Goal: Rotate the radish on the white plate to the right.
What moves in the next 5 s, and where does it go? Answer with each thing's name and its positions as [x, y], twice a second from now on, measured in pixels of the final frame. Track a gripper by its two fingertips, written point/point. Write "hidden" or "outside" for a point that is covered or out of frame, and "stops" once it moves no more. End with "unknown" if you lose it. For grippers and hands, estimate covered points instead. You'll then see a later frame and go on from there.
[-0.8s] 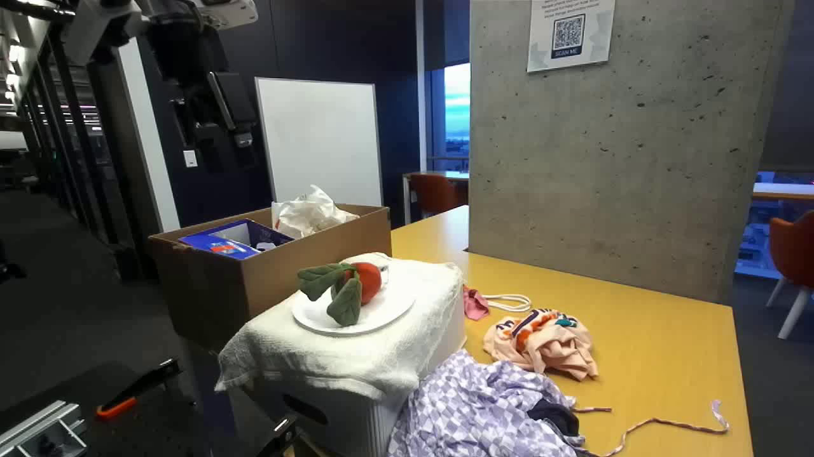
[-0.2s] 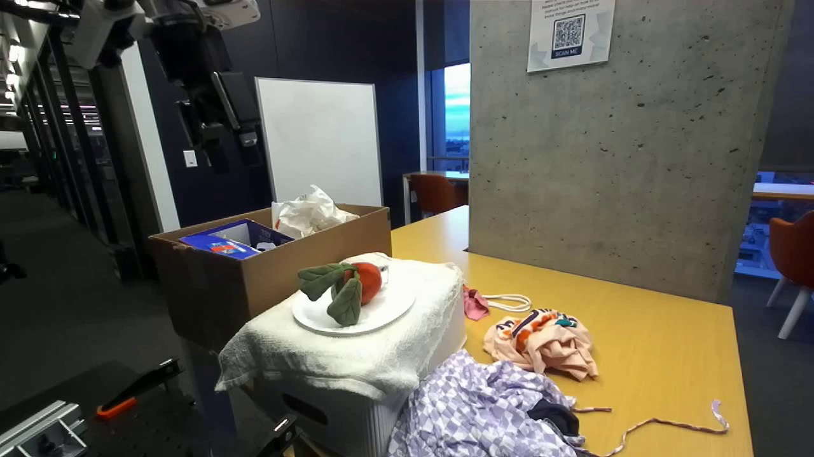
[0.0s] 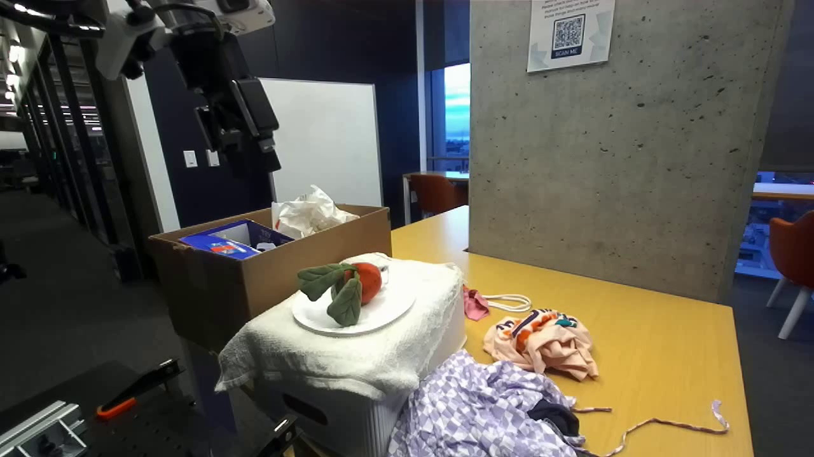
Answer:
gripper: [275, 171]/[247, 177] [348, 210]/[319, 203] [373, 238]/[347, 221] [368, 253]/[344, 236] [361, 276]/[337, 258] [356, 286]/[332, 270] [350, 294]/[338, 287] [342, 292]/[340, 291] [336, 289]/[336, 287] [346, 293]/[348, 292] [358, 288]/[361, 287]

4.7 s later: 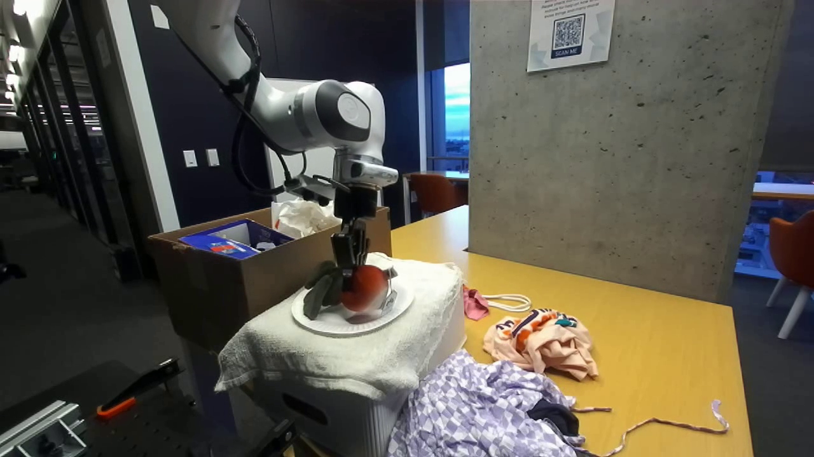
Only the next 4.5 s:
red plush radish with green leaves: [350, 288] [356, 282] [363, 275] [367, 270] [362, 272] [358, 282] stops
gripper: [350, 291]/[352, 291] [359, 289]/[362, 288] [368, 281]/[372, 281] [366, 274]/[370, 273] [360, 276]/[364, 275] [352, 287]/[357, 286] [341, 289]/[366, 283] [342, 266]/[382, 255] [349, 217]/[387, 204] [334, 197]/[367, 182]

